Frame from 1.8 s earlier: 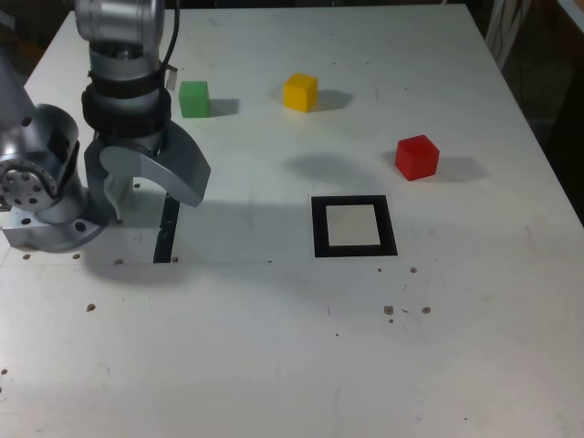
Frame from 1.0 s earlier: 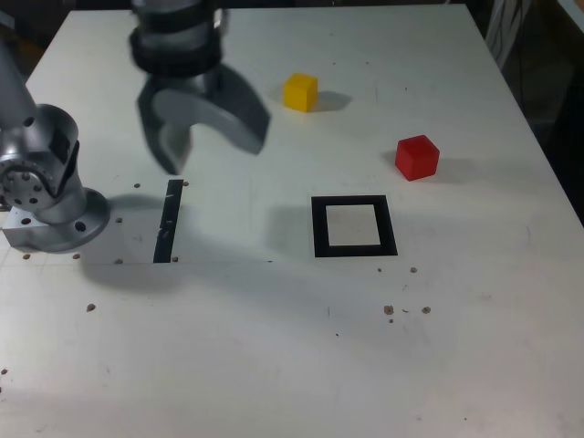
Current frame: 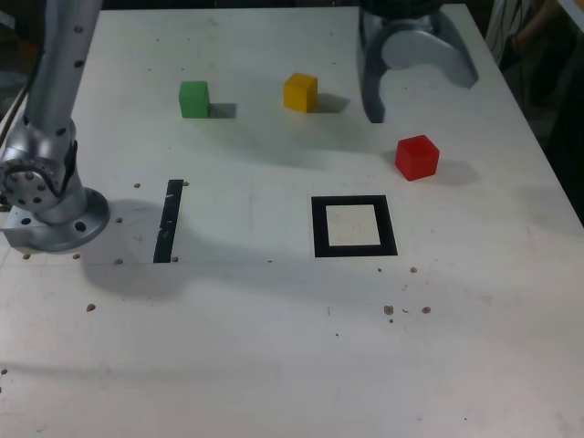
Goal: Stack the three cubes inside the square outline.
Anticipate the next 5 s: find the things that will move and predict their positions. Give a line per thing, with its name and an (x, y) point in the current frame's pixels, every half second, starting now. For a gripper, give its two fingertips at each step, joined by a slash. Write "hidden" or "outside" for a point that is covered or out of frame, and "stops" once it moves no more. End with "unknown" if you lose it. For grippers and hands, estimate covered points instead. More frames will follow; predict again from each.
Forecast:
red cube: (417, 158) (417, 158) (421, 158) (427, 159) (432, 160) (405, 139) (363, 176) (353, 198) (353, 210) (358, 214) (356, 217)
gripper: (460, 107)/(381, 112) (441, 134)/(379, 141) (440, 153)/(389, 159) (424, 164)/(400, 168) (424, 168)/(415, 170) (416, 148)/(397, 149) (346, 184)/(334, 183) (341, 210)/(331, 210) (345, 219)/(336, 218) (360, 225)/(340, 224) (398, 225)/(334, 220)

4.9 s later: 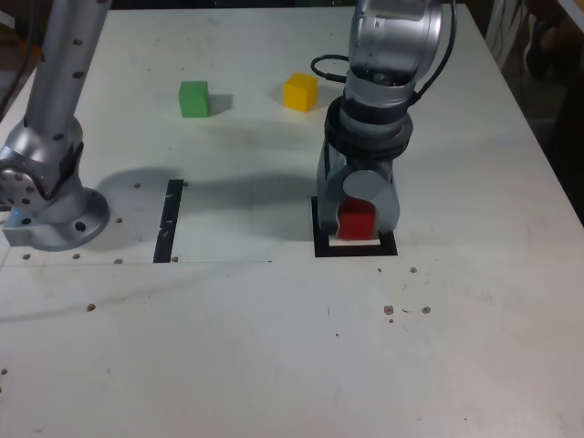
yellow cube: (300, 92) (300, 92) (300, 92) (300, 92) (300, 92) (303, 92) (306, 92) (303, 94) (300, 96) (310, 116) (339, 163)
gripper: (386, 227)/(338, 224) (393, 203)/(317, 193) (357, 77)/(282, 70) (335, 84)/(274, 58) (329, 109)/(275, 82) (328, 114)/(286, 94) (327, 112)/(296, 99) (324, 114)/(301, 106) (296, 96)/(276, 89) (326, 152)/(301, 145) (349, 184)/(324, 179)

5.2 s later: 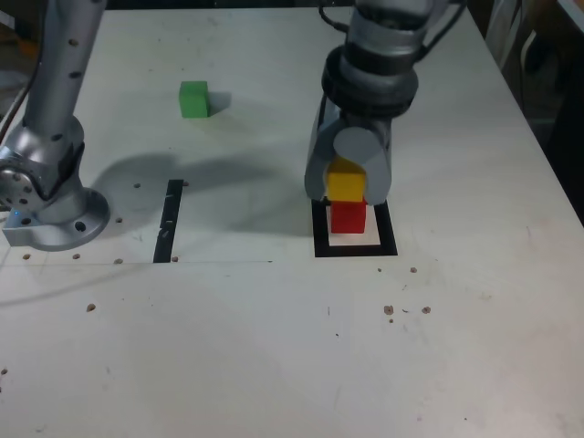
green cube: (194, 99) (194, 99) (194, 99) (194, 99) (194, 99) (194, 99) (191, 99) (189, 100) (192, 102) (224, 76) (291, 72)
gripper: (353, 197)/(329, 192) (357, 205)/(325, 197) (398, 215)/(325, 196) (364, 155)/(287, 133) (275, 90)/(203, 74) (210, 87)/(147, 80) (203, 106)/(155, 96) (191, 106)/(167, 102) (193, 109)/(180, 106) (224, 68)/(211, 67) (309, 82)/(294, 81)

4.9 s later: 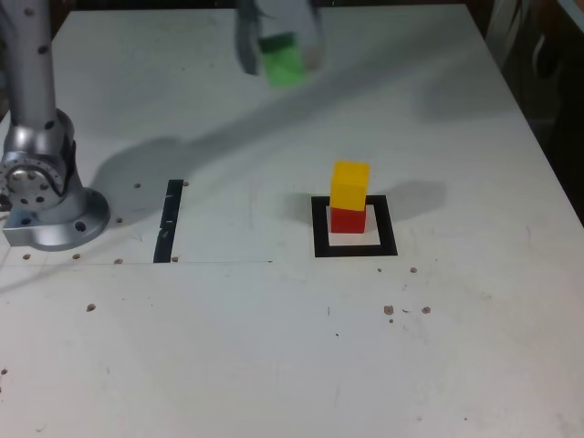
green cube: (282, 60) (329, 117) (342, 142) (342, 149) (347, 155) (350, 160) stops
gripper: (280, 69)/(265, 68) (349, 149)/(333, 146) (338, 144)/(322, 140) (342, 157)/(326, 153) (349, 163)/(330, 157) (373, 177)/(330, 164) (405, 187)/(327, 160) (361, 130)/(275, 108) (280, 120)/(195, 116) (198, 212)/(120, 196) (203, 230)/(125, 214)

